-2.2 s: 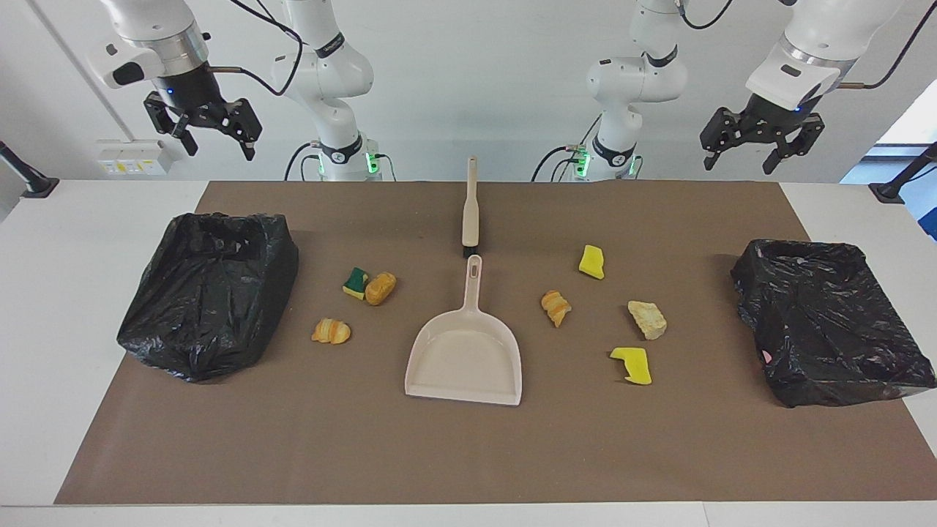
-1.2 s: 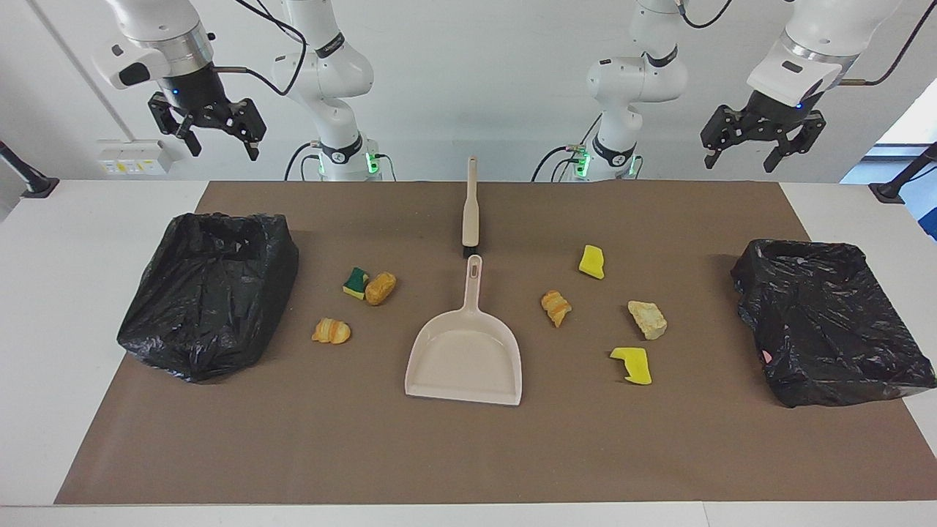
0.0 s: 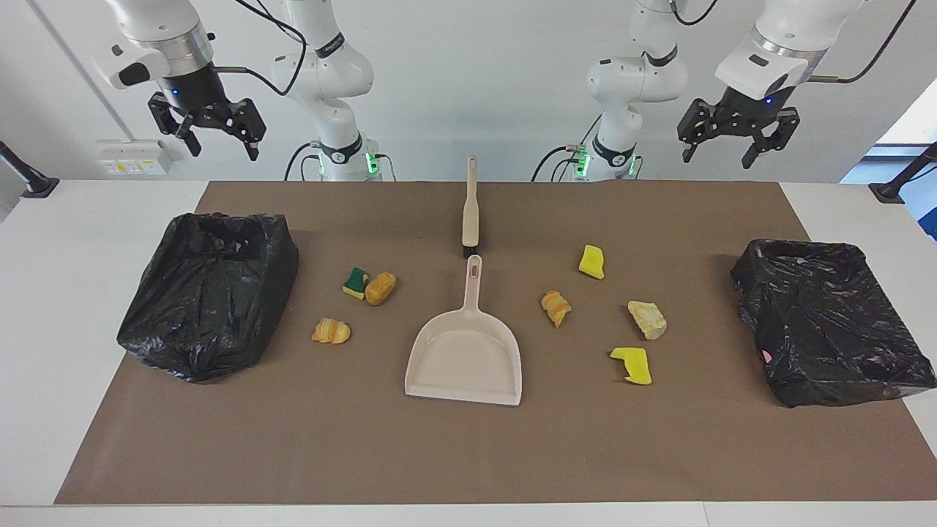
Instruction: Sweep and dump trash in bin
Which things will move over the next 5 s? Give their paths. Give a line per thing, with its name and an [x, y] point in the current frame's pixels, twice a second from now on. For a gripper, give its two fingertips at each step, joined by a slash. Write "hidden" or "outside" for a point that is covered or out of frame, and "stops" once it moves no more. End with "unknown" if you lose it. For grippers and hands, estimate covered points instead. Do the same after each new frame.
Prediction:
robot's left gripper: [690, 159]/[745, 164] [677, 159]/[731, 165] [626, 174]/[677, 180] [557, 175]/[602, 181] [514, 166]/[556, 171] [478, 167]/[515, 170] [463, 176]/[497, 179] [454, 174]/[487, 178] [458, 171]/[482, 174] [468, 172]/[481, 174] [487, 180]/[497, 180]
robot's right gripper: [200, 153]/[253, 157] [200, 153]/[253, 157] [200, 153]/[253, 157] [201, 150]/[254, 154] [203, 148]/[256, 152] [212, 151]/[264, 154] [249, 191]/[296, 191] [285, 218]/[330, 218] [311, 232]/[355, 235] [314, 236]/[358, 238] [320, 235]/[365, 237]

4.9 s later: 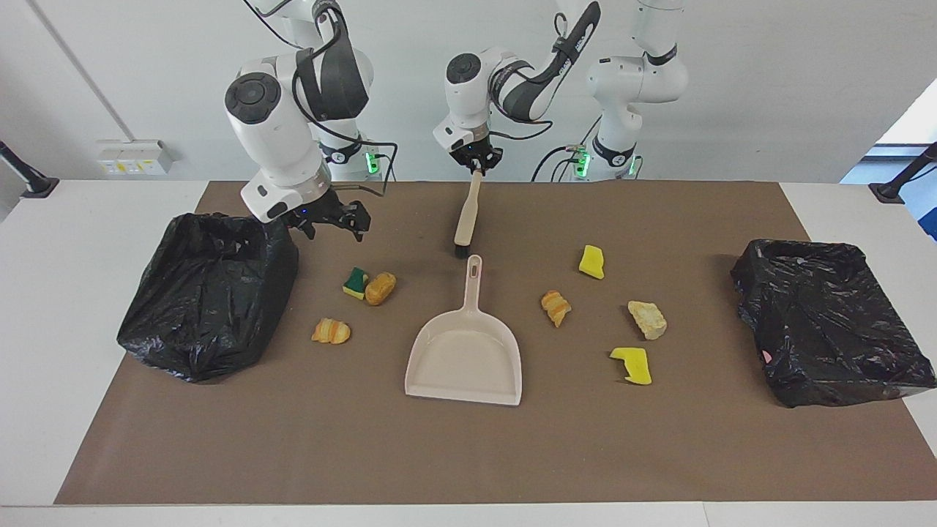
beige dustpan: [464, 348] [464, 348] [464, 348] [464, 348] [464, 348] [458, 348] [452, 340] [455, 318] [456, 297] [461, 278] [482, 279]
beige hand brush: [468, 215] [507, 231] [590, 270] [646, 297] [700, 327] [684, 330] [645, 318] [619, 300] [624, 281] [654, 255] [623, 245]
notched yellow sponge piece: [632, 365] [632, 365] [632, 365] [632, 365] [632, 365] [630, 362] [613, 348] [584, 325] [576, 316] stops
pale bread chunk: [647, 319] [647, 319] [647, 319] [647, 319] [647, 319] [640, 317] [618, 305] [595, 287] stops
robot's left gripper: [478, 177]/[488, 178] [512, 189]/[522, 189] [580, 218]/[592, 218] [661, 251]/[673, 251] [693, 271]/[705, 272] [681, 275]/[693, 277] [656, 266]/[668, 269] [634, 240]/[645, 245] [642, 214]/[654, 216] [618, 201]/[628, 196] [578, 199]/[588, 194]
robot's right gripper: [317, 236]/[361, 238] [343, 233]/[387, 236] [395, 240]/[437, 245] [434, 259]/[474, 267] [455, 279]/[493, 287] [455, 281]/[487, 288] [461, 286]/[475, 289] [438, 247]/[453, 245] [409, 227]/[422, 220] [399, 246]/[407, 236] [426, 257]/[431, 247]

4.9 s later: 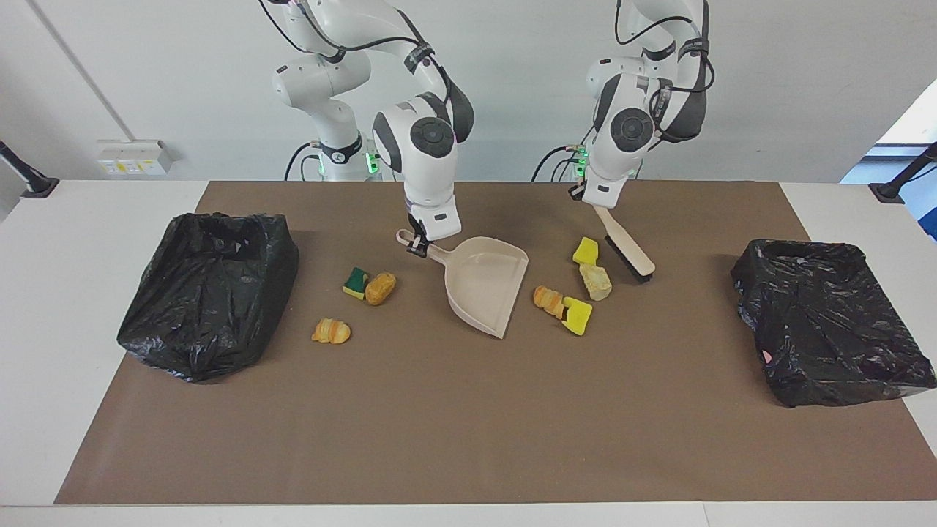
beige hand brush: [625, 243] [613, 255] [603, 274] [572, 278] [532, 265] [506, 254] [505, 253] [540, 257] [569, 254] [565, 246] [550, 251]
yellow sponge chunk: [586, 252] [584, 253] [579, 265] [553, 266] [520, 254] [494, 243] [505, 246] [529, 255] stops
notched yellow sponge piece: [577, 315] [577, 315] [576, 317] [543, 318] [496, 300] [462, 283] [452, 278] [453, 279] [456, 279] [461, 279] [464, 278]
small croissant: [549, 302] [549, 302] [549, 302] [522, 299] [485, 277] [471, 262] stops
pale bread chunk: [594, 281] [594, 284] [580, 292] [546, 290] [511, 275] [488, 266] [493, 270] [509, 279] [512, 278] stops
robot's left gripper: [585, 197]/[594, 192] [571, 212]/[580, 208] [576, 226]/[586, 224] [569, 227]/[580, 229] [541, 217]/[551, 220] [521, 207]/[531, 212] [518, 205]/[529, 209] [548, 209]/[559, 211] [558, 199]/[569, 197] [536, 184]/[546, 180] [526, 206]/[536, 204]
robot's right gripper: [422, 255]/[427, 244] [437, 258]/[442, 248] [426, 241]/[432, 231] [423, 237]/[430, 228] [419, 231]/[428, 223] [419, 230]/[428, 223] [419, 230]/[428, 223] [419, 230]/[428, 223] [421, 232]/[428, 224] [420, 241]/[426, 231] [420, 241]/[426, 231]

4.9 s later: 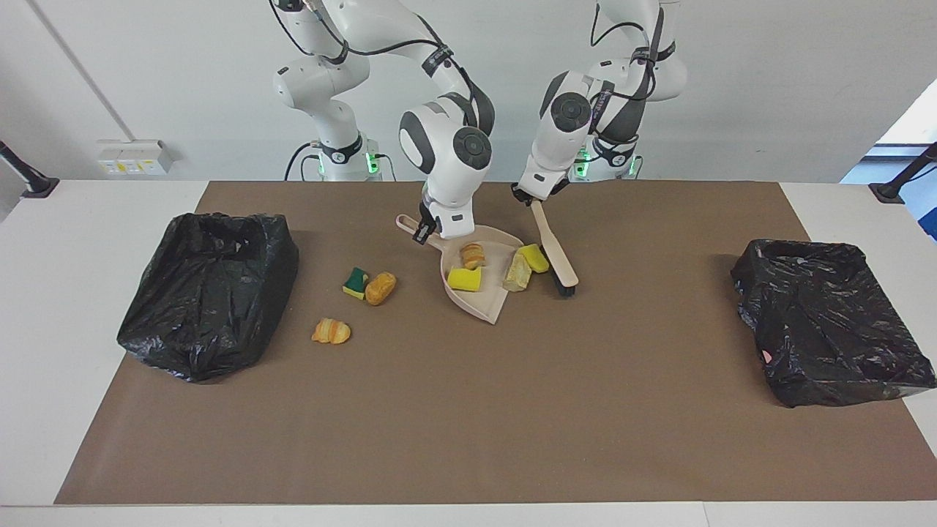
beige dustpan: [476, 266] [476, 266] [476, 266] [476, 266] [474, 267] [451, 268] [358, 258] [265, 249] [172, 239] [162, 241] [156, 244]
beige hand brush: [553, 250] [531, 252] [509, 243] [512, 234] [522, 230] [540, 215] [527, 209] [514, 204] [501, 198] stops
yellow sponge chunk: [533, 258] [510, 251] [489, 246] [485, 246] [484, 247] [464, 247] [376, 239] [288, 230] [200, 221] [208, 227] [220, 232]
notched yellow sponge piece: [464, 278] [463, 279] [459, 282] [461, 283] [461, 282] [431, 280] [335, 270] [239, 260] [143, 251] [159, 261] [179, 273]
small croissant: [473, 256] [471, 257] [465, 261] [464, 262] [463, 262] [439, 259] [349, 250] [257, 240] [166, 230] [180, 240] [198, 250]
pale bread chunk: [517, 272] [502, 274] [487, 276] [490, 279] [493, 280] [469, 283] [376, 273] [284, 263] [191, 254] [204, 262] [221, 270]
robot's left gripper: [527, 204]/[537, 202] [508, 205]/[518, 206] [499, 194]/[510, 196] [509, 185]/[519, 186] [521, 175]/[531, 175] [529, 167]/[539, 166] [502, 152]/[512, 151] [489, 157]/[499, 156] [491, 160]/[500, 159] [488, 167]/[518, 166] [501, 178]/[535, 178]
robot's right gripper: [420, 241]/[426, 231] [420, 240]/[426, 231] [420, 240]/[426, 231] [420, 240]/[426, 231] [419, 239]/[426, 230] [390, 228]/[399, 219] [323, 213]/[335, 204] [206, 203]/[221, 194] [96, 188]/[111, 180] [74, 195]/[87, 185] [73, 209]/[83, 196]

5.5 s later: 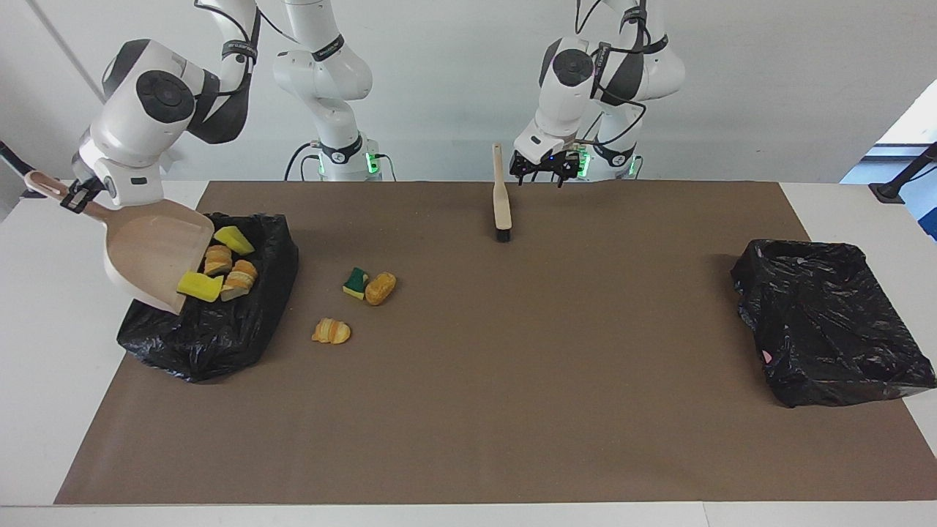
beige dustpan: [149, 247] [151, 205] [244, 236] [346, 264] [443, 286] [499, 308] [507, 316] stops
robot's left gripper: [543, 196]/[581, 198] [599, 220]/[642, 221] [663, 219]/[710, 217] [694, 188]/[746, 189] [700, 180]/[753, 181] [704, 173]/[757, 173] [710, 174]/[762, 174] [716, 176]/[767, 176] [716, 174]/[768, 174] [704, 174]/[756, 175] [701, 173]/[753, 176]
robot's right gripper: [38, 190]/[49, 178] [58, 144]/[73, 135] [185, 174]/[202, 168] [311, 197]/[327, 193] [438, 222]/[453, 222] [505, 248]/[519, 249] [505, 258]/[518, 259] [479, 263]/[516, 265] [355, 261]/[403, 263] [287, 219]/[338, 224] [197, 170]/[253, 176]

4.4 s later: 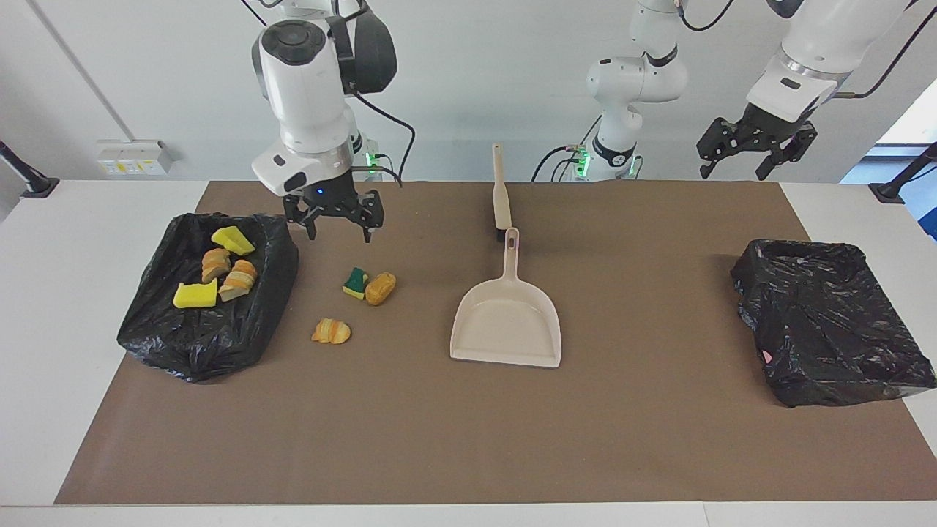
robot's left gripper: [706, 174]/[758, 175] [703, 174]/[755, 175] [690, 174]/[743, 177] [667, 179]/[719, 184] [590, 204]/[638, 209] [538, 226]/[582, 232] [502, 254]/[541, 260] [498, 260]/[535, 266] [494, 253]/[527, 260] [504, 249]/[518, 252] [518, 252]/[531, 255]
robot's right gripper: [306, 231]/[357, 235] [211, 174]/[267, 180] [201, 170]/[256, 174] [206, 167]/[261, 168] [205, 166]/[259, 167] [203, 166]/[258, 167] [202, 164]/[257, 166] [205, 165]/[259, 166] [225, 166]/[278, 166] [228, 169]/[280, 168] [236, 171]/[289, 170]

